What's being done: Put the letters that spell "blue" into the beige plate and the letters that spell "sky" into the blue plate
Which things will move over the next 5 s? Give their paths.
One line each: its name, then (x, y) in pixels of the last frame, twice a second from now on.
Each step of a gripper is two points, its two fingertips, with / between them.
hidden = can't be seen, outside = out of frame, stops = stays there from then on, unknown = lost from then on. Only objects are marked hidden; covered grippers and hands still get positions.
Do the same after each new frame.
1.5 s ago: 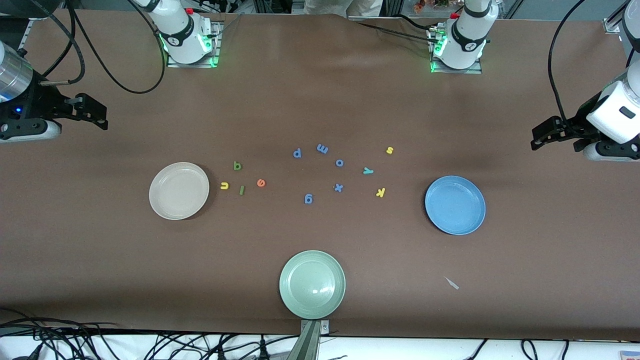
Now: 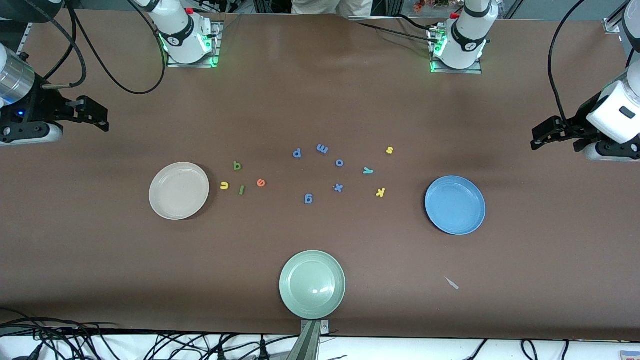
robot's left gripper: (533, 146)/(572, 147) (533, 146)/(572, 147) (533, 146)/(572, 147) (533, 146)/(572, 147) (533, 146)/(572, 147) (533, 146)/(572, 147) (533, 146)/(572, 147) (527, 145)/(566, 147) (527, 144)/(567, 147) (504, 140)/(541, 144) (442, 143)/(475, 153)

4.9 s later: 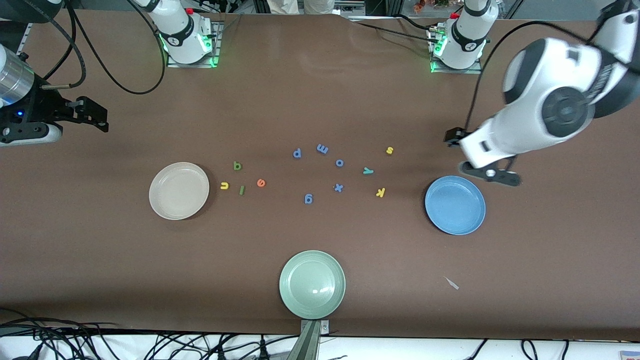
yellow letter k: (380, 192) (380, 192) (380, 192) hidden hidden hidden hidden hidden hidden (444, 200) (444, 200)
robot's left gripper: (450, 143)/(483, 152) (409, 170)/(437, 181) (388, 184)/(414, 194) (370, 182)/(393, 190) (371, 187)/(388, 193) (377, 192)/(384, 194) (394, 196)/(400, 198) (443, 197)/(450, 200) (411, 183)/(433, 196) (375, 164)/(397, 180) (361, 160)/(380, 176)
robot's right gripper: (64, 132)/(106, 129) (64, 133)/(106, 130) (65, 135)/(106, 132) (88, 152)/(126, 148) (156, 171)/(189, 167) (204, 189)/(233, 187) (212, 189)/(238, 187) (215, 186)/(238, 184) (215, 186)/(236, 185) (218, 186)/(233, 185) (222, 187)/(229, 186)

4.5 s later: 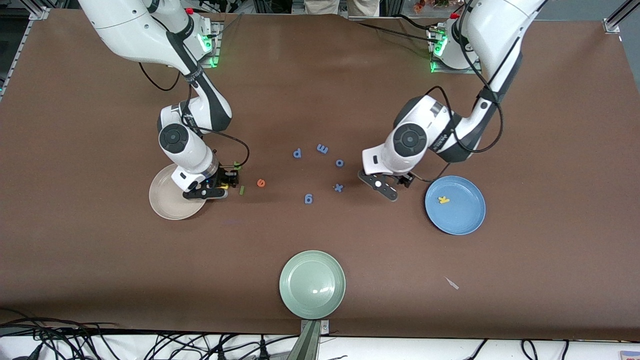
yellow letter u: (224, 186) (224, 186) (216, 189) (199, 195) hidden (199, 197) (199, 197) (199, 197) (199, 197) (199, 197) hidden
robot's left gripper: (376, 165)/(398, 181) (362, 160)/(381, 176) (362, 164)/(377, 177) (365, 167)/(377, 178) (367, 171)/(374, 177) (391, 180)/(399, 186) (437, 189)/(446, 198) (411, 161)/(432, 180) (386, 148)/(410, 161) (380, 145)/(402, 157) (381, 149)/(398, 158)
robot's right gripper: (217, 186)/(234, 185) (222, 187)/(229, 186) (210, 187)/(217, 186) (179, 188)/(189, 186) (205, 182)/(223, 180) (231, 172)/(249, 171) (231, 168)/(248, 167) (236, 168)/(243, 168) (206, 181)/(213, 180) (183, 188)/(196, 184) (199, 190)/(218, 186)

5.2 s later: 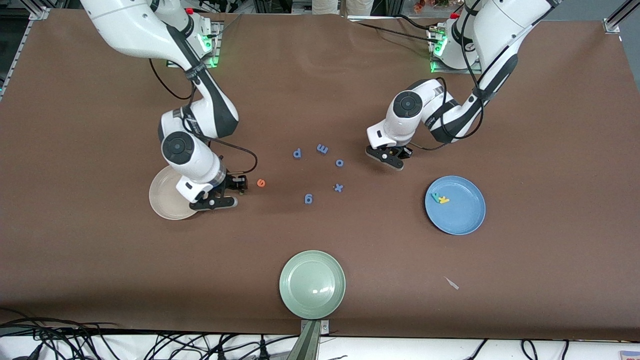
green letter l: (242, 190) hidden hidden hidden hidden hidden (191, 199) (191, 199) (191, 199) hidden (191, 199)
robot's left gripper: (384, 152)/(393, 157) (387, 154)/(389, 155) (377, 145)/(389, 148) (376, 137)/(399, 143) (380, 139)/(396, 141) (384, 140)/(391, 141) (393, 147)/(400, 148) (437, 178)/(444, 181) (433, 191)/(445, 198) (432, 190)/(458, 205) (444, 186)/(476, 201)
robot's right gripper: (222, 192)/(241, 190) (231, 196)/(247, 194) (238, 195)/(243, 194) (231, 192)/(234, 192) (188, 197)/(192, 195) (196, 193)/(214, 189) (250, 182)/(267, 181) (253, 185)/(270, 184) (256, 186)/(268, 185) (243, 188)/(251, 187) (173, 183)/(181, 180)

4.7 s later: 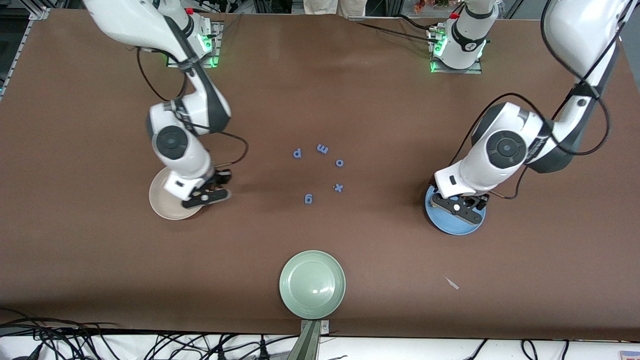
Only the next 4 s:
robot's left gripper: (436, 190)/(464, 204) (458, 179)/(494, 193) (501, 174)/(540, 181) (513, 152)/(553, 155) (512, 143)/(551, 145) stops
robot's right gripper: (212, 189)/(220, 186) (162, 181)/(177, 176) (145, 176)/(177, 166) (102, 143)/(141, 131) (97, 146)/(137, 135) (91, 145)/(130, 134) (83, 145)/(123, 135) stops

